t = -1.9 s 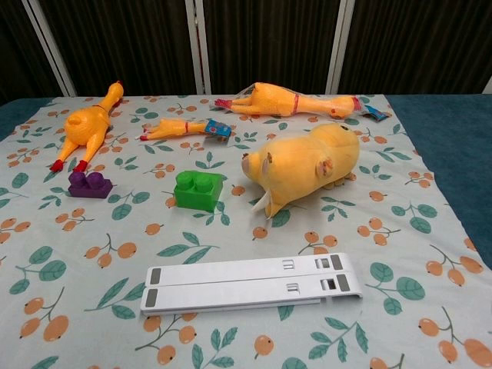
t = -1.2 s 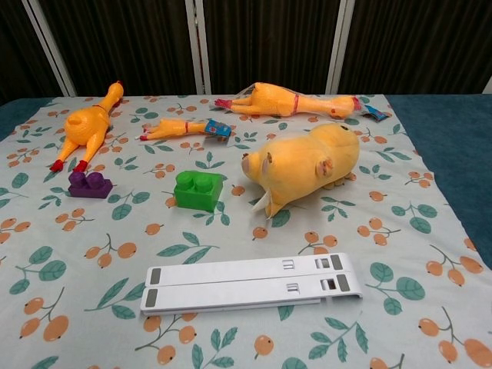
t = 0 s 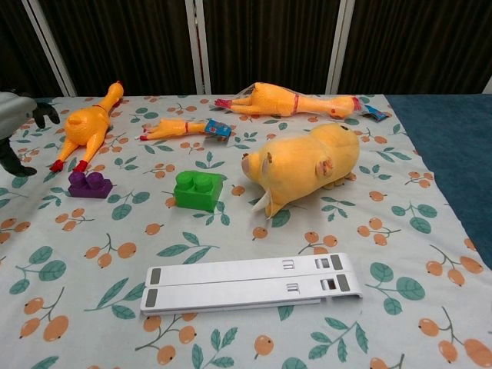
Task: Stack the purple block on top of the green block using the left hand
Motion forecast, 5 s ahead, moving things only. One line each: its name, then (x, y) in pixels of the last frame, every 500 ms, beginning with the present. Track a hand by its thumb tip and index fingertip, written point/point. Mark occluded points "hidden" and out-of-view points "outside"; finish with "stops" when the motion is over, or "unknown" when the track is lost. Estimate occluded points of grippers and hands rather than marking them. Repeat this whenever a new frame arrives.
purple block: (90, 185) (90, 185) (90, 185) (90, 185) (89, 186) (82, 189) (80, 191) (87, 173) (135, 130) (161, 131) (174, 150)
left robot hand: (35, 171)/(57, 122) (55, 197)/(78, 153) (76, 201)/(93, 171) (85, 204)/(101, 175) (87, 205)/(103, 180) (80, 207)/(95, 183) (78, 207)/(93, 184) (84, 188)/(98, 166) (130, 148)/(146, 120) (153, 149)/(171, 121) (168, 166)/(186, 141)

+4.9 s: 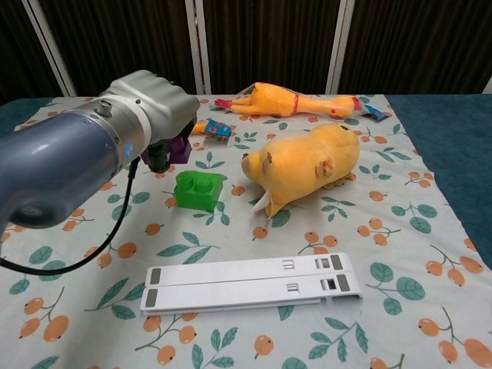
purple block: (172, 148) (182, 158) (189, 166) (190, 167) (191, 170) (191, 171) (189, 171) (192, 172) (190, 175) (188, 177) (186, 178)
left robot hand: (166, 165)/(184, 139) (176, 174)/(194, 149) (185, 182)/(202, 156) (187, 183)/(203, 158) (189, 185)/(204, 160) (190, 186)/(204, 162) (188, 187)/(203, 162) (191, 188)/(207, 164) (188, 191)/(205, 166) (185, 194)/(202, 169) (180, 196)/(201, 167)

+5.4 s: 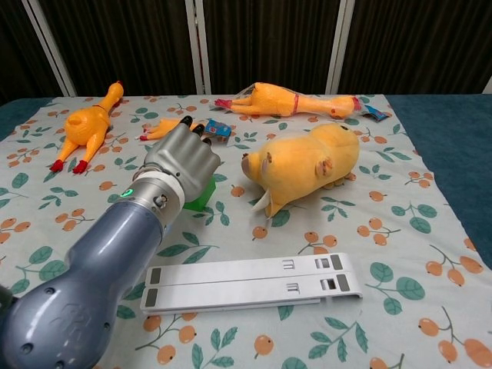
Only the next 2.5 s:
left robot hand: (175, 197)/(202, 163) (181, 171)/(223, 119) (161, 190)/(200, 135) (141, 222)/(184, 165) (146, 221)/(189, 166) (159, 191)/(201, 133)

